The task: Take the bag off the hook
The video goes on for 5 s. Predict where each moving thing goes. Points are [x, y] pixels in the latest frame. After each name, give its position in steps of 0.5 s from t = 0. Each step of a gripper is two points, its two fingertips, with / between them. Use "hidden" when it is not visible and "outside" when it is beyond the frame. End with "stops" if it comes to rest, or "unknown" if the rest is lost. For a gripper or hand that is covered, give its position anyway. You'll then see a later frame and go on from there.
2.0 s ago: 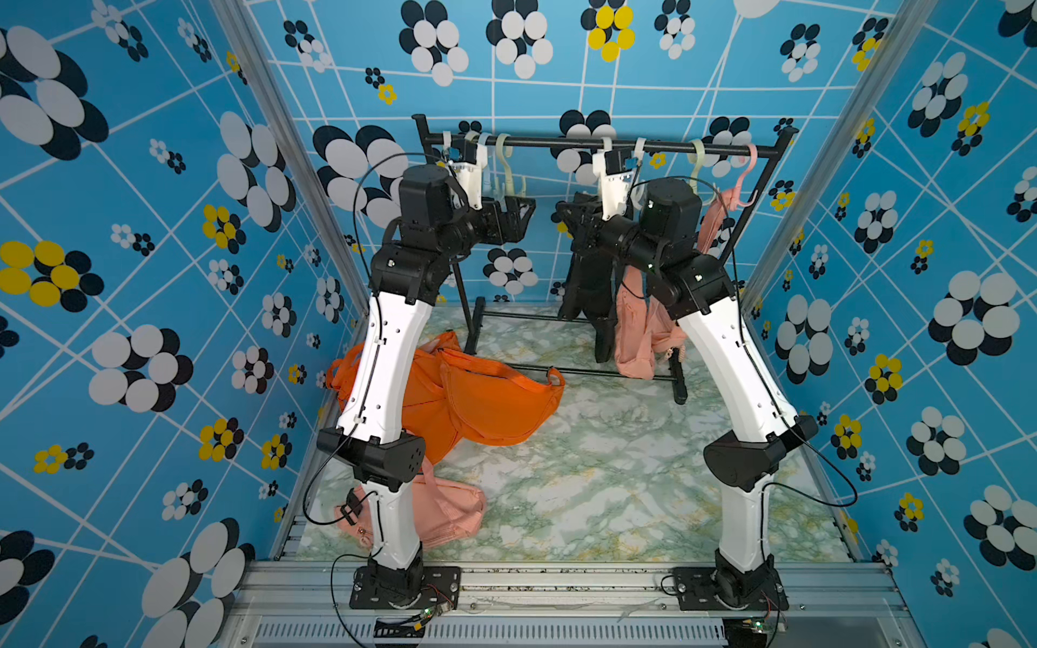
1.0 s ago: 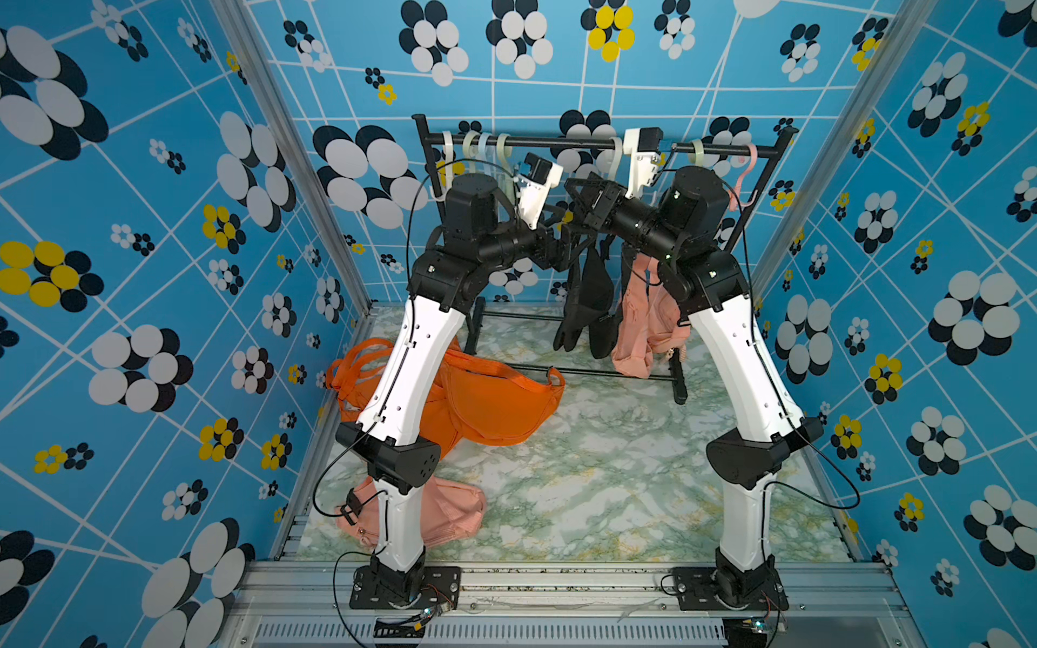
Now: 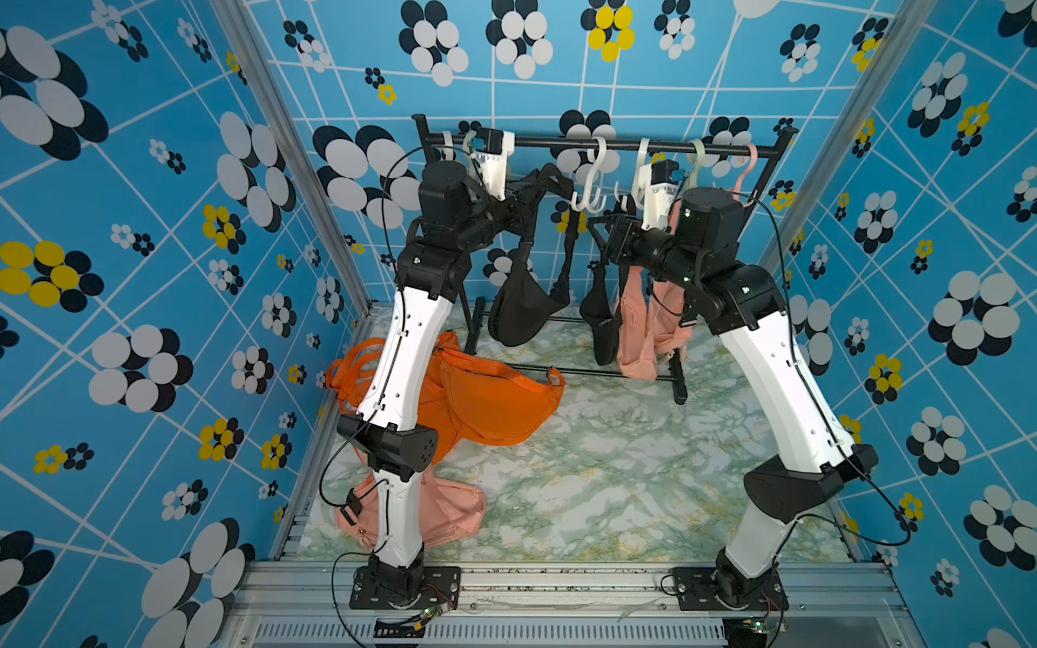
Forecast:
black shoulder bag: [528, 288] [548, 291] [534, 292] [536, 273] [511, 255] [533, 270] [537, 285] [518, 314] [500, 343] [496, 360] [507, 365]
black shoulder bag: [601, 303] [603, 298] [601, 297] [595, 298] [593, 309] [594, 312] [598, 314] [608, 332] [618, 351] [621, 348] [618, 326]
pink sling bag: [643, 311] [642, 311] [640, 311] [640, 311] [641, 316] [642, 322] [643, 328] [653, 341] [663, 354] [662, 352] [652, 337]
pink sling bag: [680, 292] [680, 292] [680, 292] [680, 292] [680, 296] [680, 301] [684, 308] [693, 318] [702, 328] [703, 327] [696, 319]
black garment rack: [593, 251] [593, 251] [593, 251] [593, 253] [588, 258] [587, 261] [588, 264] [591, 269] stops
white plastic hook: [591, 180] [587, 178] [573, 178] [577, 183] [576, 188] [572, 193] [583, 195] [598, 197] [612, 200] stops
white plastic hook: [637, 177] [635, 177] [629, 177] [623, 180] [619, 186] [616, 190] [618, 193] [635, 197] [652, 201] stops
pale green plastic hook: [693, 178] [693, 178] [693, 178] [693, 180] [692, 185] [692, 188] [693, 191] [698, 196] stops
pink plastic hook: [739, 180] [739, 180] [739, 180] [739, 181] [737, 184] [737, 187] [740, 190] [749, 196] [758, 201] stops
robot's left gripper: [542, 183]/[546, 184] [546, 180]/[549, 181] [547, 175]/[551, 175] [518, 143]/[523, 144] [495, 96]/[501, 97] [545, 132]/[551, 133] [528, 154]/[530, 154] [536, 184]/[538, 185] [524, 212]/[526, 212] [530, 258]/[532, 258] [533, 260]/[534, 260]
robot's right gripper: [589, 222]/[607, 224] [570, 207]/[595, 218] [580, 183]/[587, 195] [584, 192]/[587, 197] [582, 194]/[583, 197] [570, 206]/[571, 209] [586, 212]/[588, 221] [584, 224]/[601, 252] [616, 244]/[641, 262] [594, 218]/[625, 235] [597, 192]/[616, 219]

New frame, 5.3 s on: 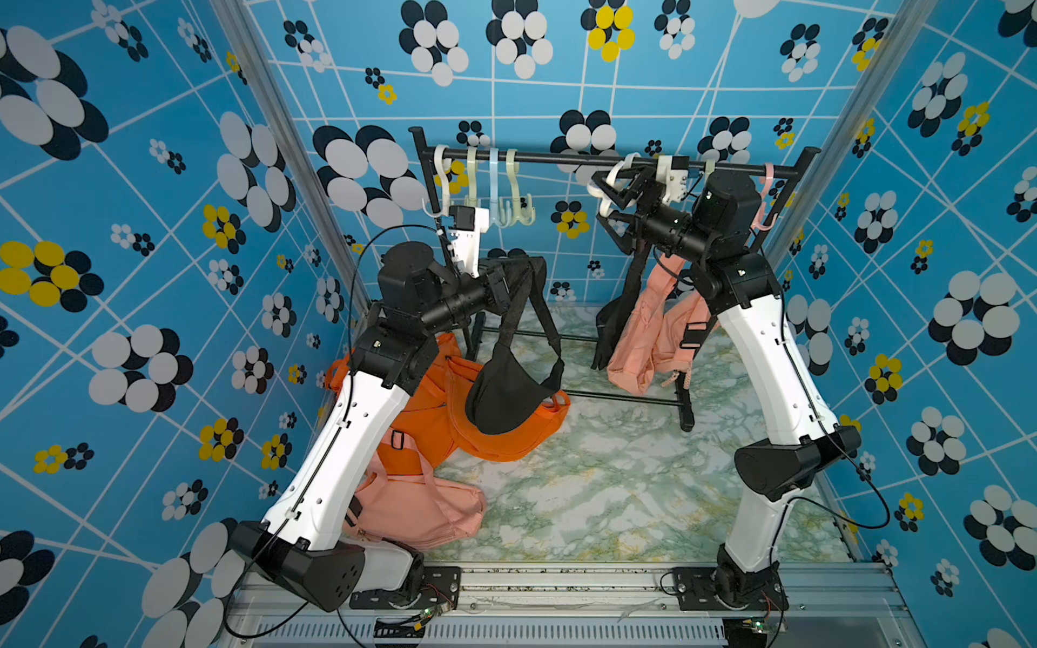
black shoulder bag: [514, 369] [519, 370] [521, 373] [543, 404] [584, 465] [531, 467] [515, 450] [525, 444] [519, 446] stops
black shoulder bag: [616, 311] [605, 330] [604, 315] [607, 313] [604, 326] [608, 305] [606, 314] [603, 324] [605, 313] [604, 305] [593, 309]
white plastic hook: [609, 191] [606, 195] [587, 197] [578, 198] stops
robot's left gripper: [533, 263]/[535, 263] [538, 266]/[539, 266] [540, 268]/[541, 268] [575, 310]/[576, 311] [607, 359]/[608, 360] [483, 375]/[483, 375] [451, 358]/[462, 349] [483, 340]/[522, 340] [444, 357]/[488, 357] [449, 394]/[490, 390] [488, 346]/[522, 339]
robot's right gripper: [596, 176]/[599, 214] [593, 230]/[598, 269] [603, 177]/[599, 220] [618, 230]/[627, 264] [663, 270]/[682, 295] [625, 296]/[653, 318] [622, 322]/[663, 331] [602, 347]/[645, 345] [591, 342]/[633, 340] [592, 333]/[623, 334] [594, 335]/[596, 335]

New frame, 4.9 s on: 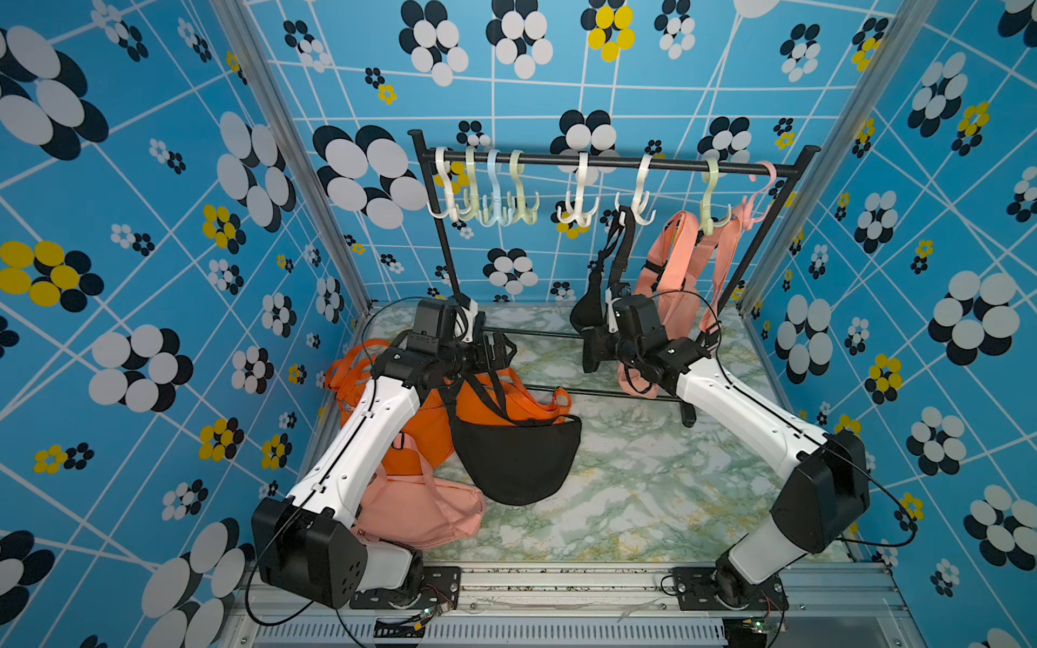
black shoulder bag: [596, 305] [595, 339] [596, 371] [626, 341] [676, 300] [684, 261] [676, 224] [639, 302] [560, 379] [547, 444] [539, 481]
white plastic hook: [578, 194] [578, 194] [578, 194] [589, 194] [596, 192] stops
white plastic hook: [637, 194] [630, 198] [623, 201] [625, 197] [651, 200] [660, 199] stops
robot's left gripper: [479, 357]/[515, 350] [537, 308]/[569, 303] [585, 288]/[600, 287] [594, 276]/[596, 276] [622, 265]/[625, 265] [639, 263]/[641, 262] [634, 220]/[636, 219] [585, 229]/[588, 230] [528, 316]/[532, 319] [498, 384]/[500, 385] [504, 426]/[504, 426]
robot's right gripper: [598, 333]/[599, 333] [602, 364]/[603, 364] [622, 382]/[622, 382] [659, 338]/[660, 338] [725, 219]/[725, 219] [734, 122]/[735, 122] [680, 119]/[680, 119] [706, 226]/[706, 226] [641, 349]/[642, 349] [618, 432]/[619, 433] [606, 459]/[608, 460]

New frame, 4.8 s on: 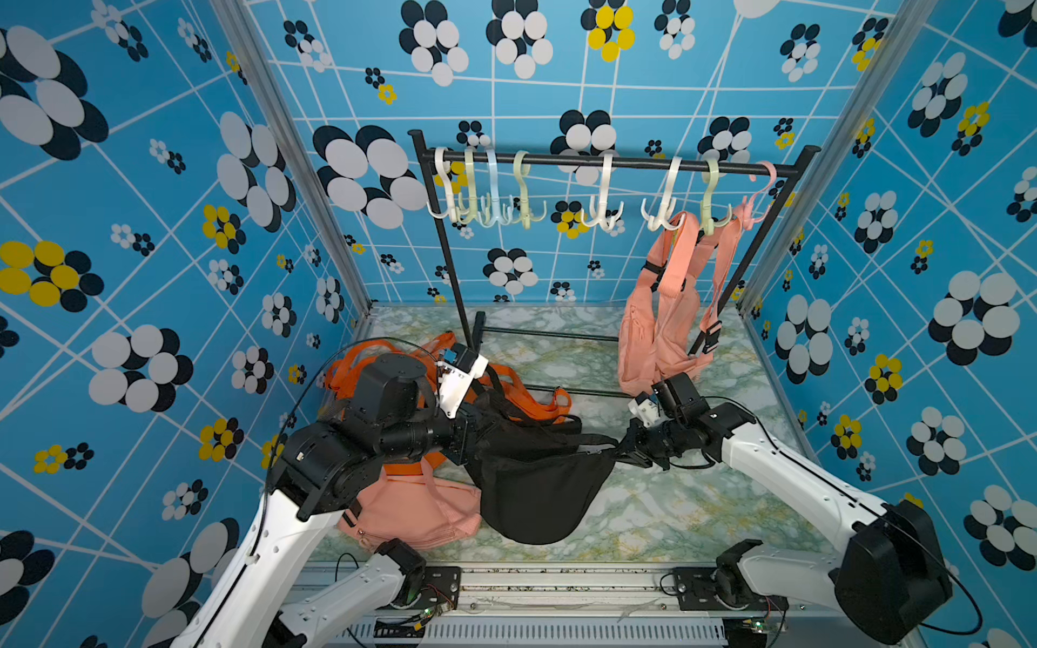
pink sling bag: [653, 324] [653, 324] [653, 324] [653, 324] [653, 324] [653, 324] [653, 324] [643, 324] [630, 345] [633, 338] [640, 347]
white plastic hook: [664, 199] [664, 199] [664, 199] [664, 199] [664, 199] [664, 199] [664, 199] [659, 198] [651, 198] [642, 198] [636, 199]
pale green plastic hook: [708, 199] [708, 199] [708, 199] [708, 199] [708, 199] [708, 199] [708, 199] [705, 199] [690, 201] stops
robot's left gripper: [499, 419]/[500, 420] [488, 416]/[489, 416] [454, 400]/[489, 393] [463, 344]/[507, 350] [558, 331]/[599, 349] [581, 336]/[620, 354] [647, 344]/[678, 360] [641, 348]/[641, 348] [624, 344]/[624, 344] [637, 353]/[637, 353] [650, 369]/[650, 369]
robot's right gripper: [611, 456]/[612, 457] [607, 451]/[608, 452] [599, 440]/[630, 453] [677, 373]/[723, 387] [659, 347]/[704, 356] [656, 348]/[686, 351] [697, 346]/[722, 352] [677, 335]/[713, 343] [609, 307]/[635, 319] [648, 330]/[679, 337] [637, 332]/[638, 332]

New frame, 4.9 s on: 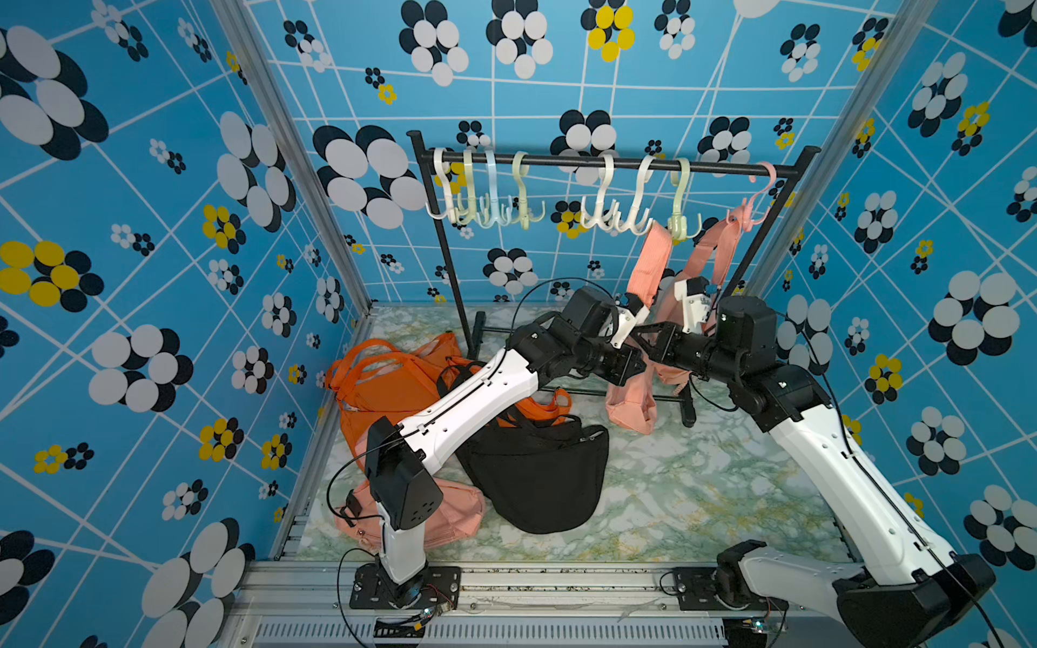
pink sling bag: [637, 345] [654, 353] [668, 361] [670, 363] [679, 364] [676, 358] [676, 360] [673, 352] [676, 349] [671, 419] [654, 472]
white plastic hook: [601, 198] [601, 199] [606, 202] [602, 199] [569, 195] stops
white plastic hook: [635, 199] [637, 199] [644, 204] [648, 201] [645, 197] [670, 205] [680, 207] stops
pale green plastic hook: [680, 202] [696, 204] [707, 210] [723, 214] [727, 215] [723, 215] [722, 215] [711, 212] stops
robot's left gripper: [645, 369]/[645, 369] [623, 345]/[657, 361] [625, 297]/[661, 308] [659, 279]/[675, 280] [646, 248]/[646, 248] [644, 287]/[674, 291] [670, 275]/[695, 282] [672, 261]/[672, 261] [664, 242]/[665, 242] [665, 350]/[665, 350] [649, 408]/[649, 408]
robot's right gripper: [631, 331]/[633, 332] [678, 339]/[679, 340] [684, 352]/[685, 352] [694, 355]/[694, 356] [707, 353]/[708, 353] [698, 342]/[698, 343] [694, 340]/[694, 340] [696, 337]/[697, 338] [723, 280]/[723, 281] [727, 398]/[728, 398] [704, 458]/[705, 459]

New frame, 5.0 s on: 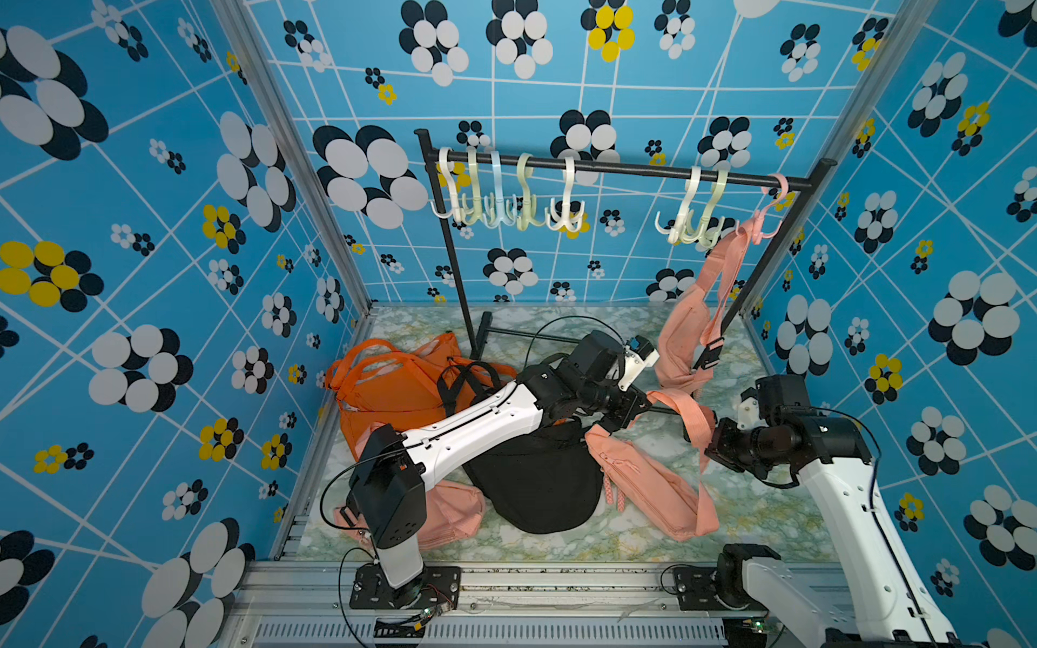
pink sling bag: [655, 471] [645, 480] [642, 481] [636, 483] [644, 457] [645, 452] stops
pink sling bag: [697, 324] [697, 324] [697, 324] [697, 324] [697, 324] [697, 324] [696, 324] [686, 320] [677, 316] [642, 343] [659, 361]
white plastic hook: [680, 207] [680, 207] [680, 207] [680, 207] [680, 207] [680, 207] [680, 207] [678, 207] [676, 207] [661, 206] [658, 215]
pink plastic hook: [765, 211] [765, 211] [765, 211] [765, 211] [765, 211] [765, 211] [763, 211] [753, 211] [743, 212] [719, 213] [721, 221]
robot's left gripper: [649, 407]/[649, 407] [632, 423]/[632, 423] [629, 424]/[630, 424] [625, 423]/[625, 423] [621, 421]/[621, 421] [609, 425]/[625, 431] [603, 410]/[629, 426] [637, 362]/[671, 385] [610, 357]/[644, 371] [596, 287]/[632, 294] [655, 299]/[688, 307]
robot's right gripper: [706, 453]/[707, 453] [685, 473]/[707, 489] [671, 477]/[712, 498] [665, 509]/[685, 518] [681, 471]/[684, 472] [681, 420]/[719, 442] [718, 394]/[758, 419] [711, 333]/[745, 352] [683, 301]/[684, 301] [655, 315]/[656, 315] [686, 325]/[686, 325]

